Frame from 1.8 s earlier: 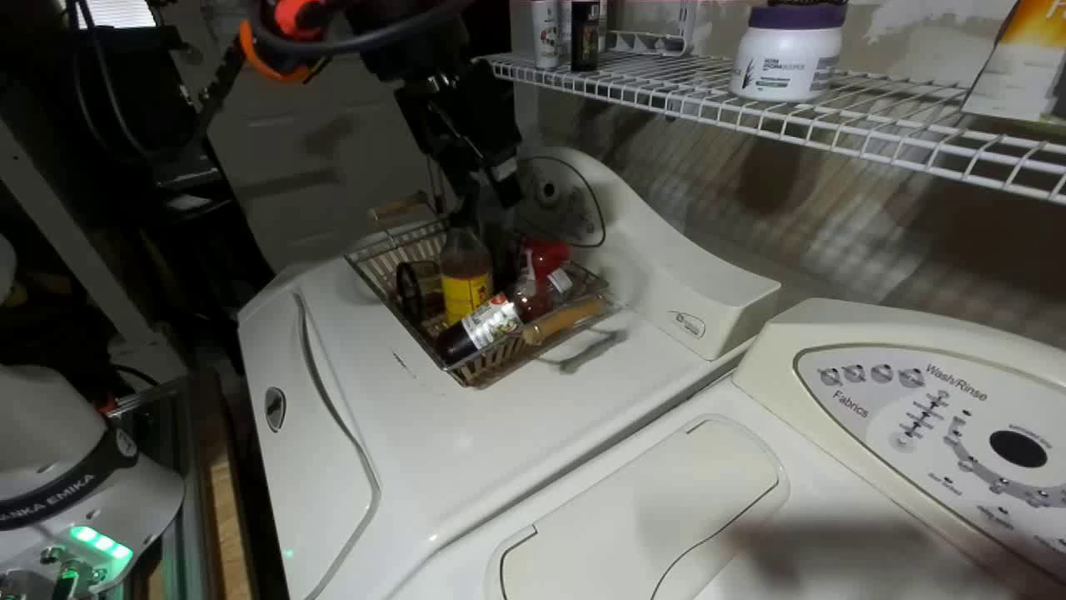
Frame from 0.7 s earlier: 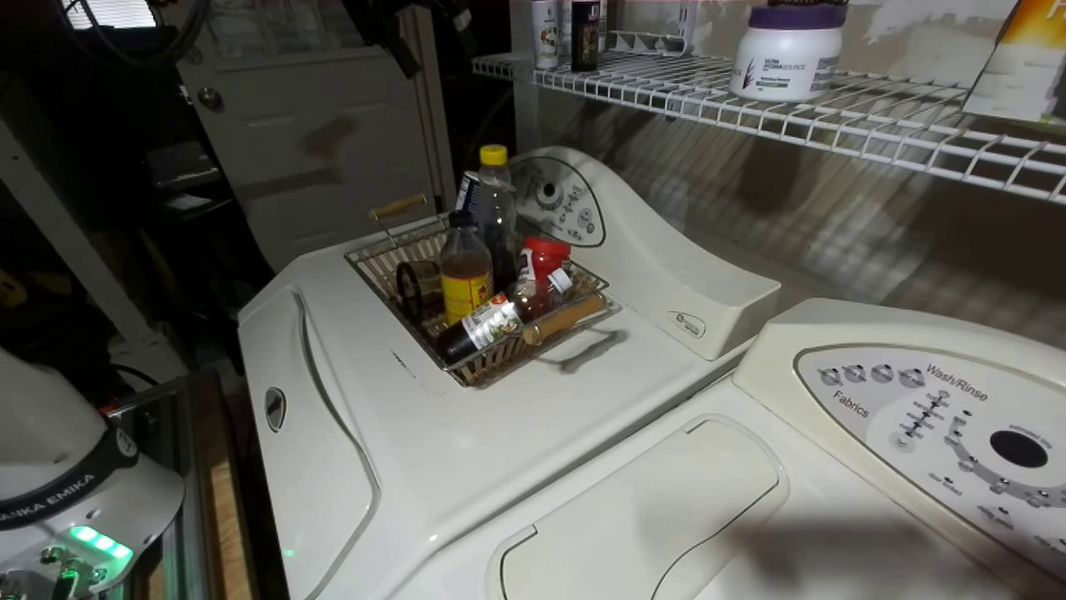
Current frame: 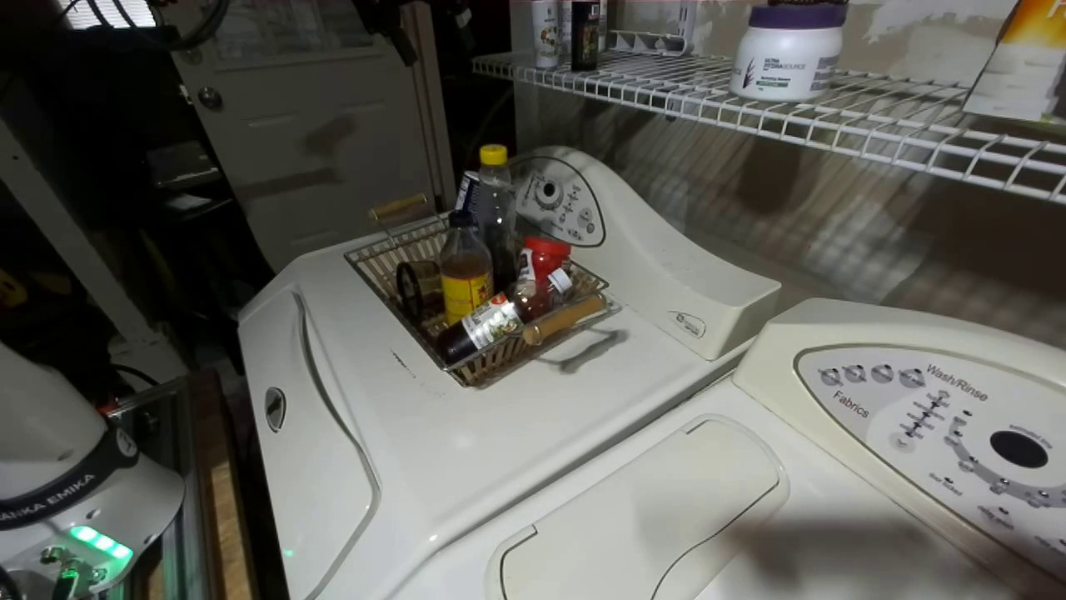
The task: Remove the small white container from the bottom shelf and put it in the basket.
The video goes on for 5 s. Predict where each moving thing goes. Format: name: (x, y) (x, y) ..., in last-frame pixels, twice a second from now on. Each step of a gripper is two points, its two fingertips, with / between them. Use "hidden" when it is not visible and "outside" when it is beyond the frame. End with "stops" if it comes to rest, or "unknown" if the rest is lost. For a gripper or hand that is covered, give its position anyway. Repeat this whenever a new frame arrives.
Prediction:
gripper: (468, 48)/(416, 62) outside/(408, 6) outside outside outside/(470, 0) outside/(481, 3) outside/(495, 3) outside/(508, 5) (552, 2)/(524, 10) (551, 5)/(530, 10) outside

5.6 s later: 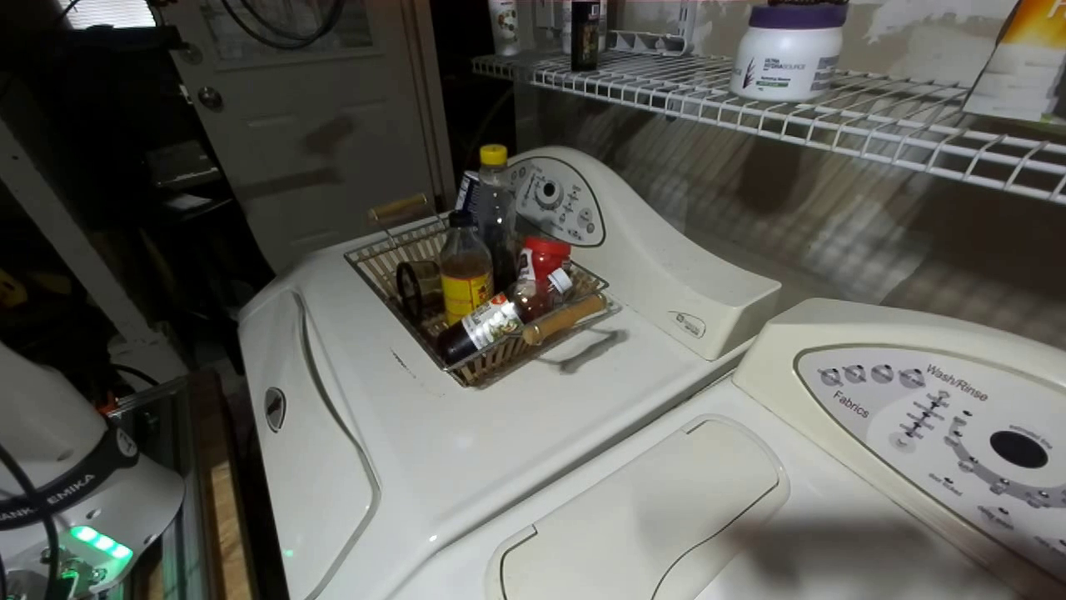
small white container: (503, 20) (468, 62) (433, 103) (417, 156) (420, 203) (423, 215) (424, 218) (417, 223) (416, 234) (424, 246) (425, 256)
gripper: outside (476, 21)/(454, 24) (445, 76)/(424, 76) (429, 137)/(408, 132) (434, 180)/(416, 171) (441, 193)/(424, 183) (442, 205)/(425, 195) (425, 191)/(407, 185) (432, 203)/(413, 199) (441, 204)/(422, 200) (447, 206)/(421, 198)

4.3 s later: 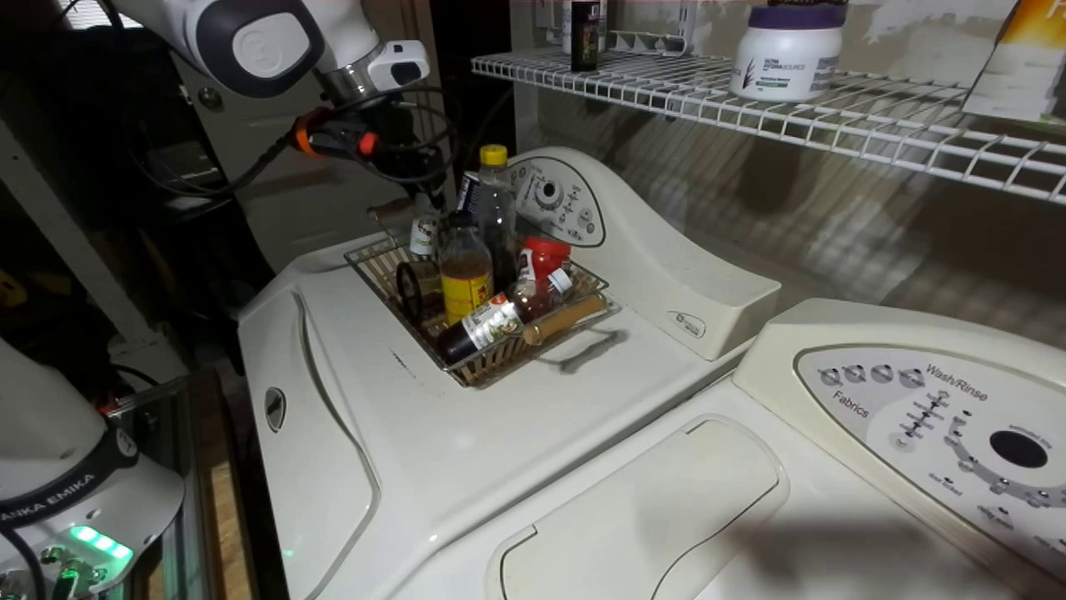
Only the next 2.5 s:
gripper: (439, 204)/(420, 200) (443, 206)/(424, 200) (453, 201)/(416, 189) (451, 185)/(411, 175) (423, 152)/(376, 144) (393, 131)/(341, 123)

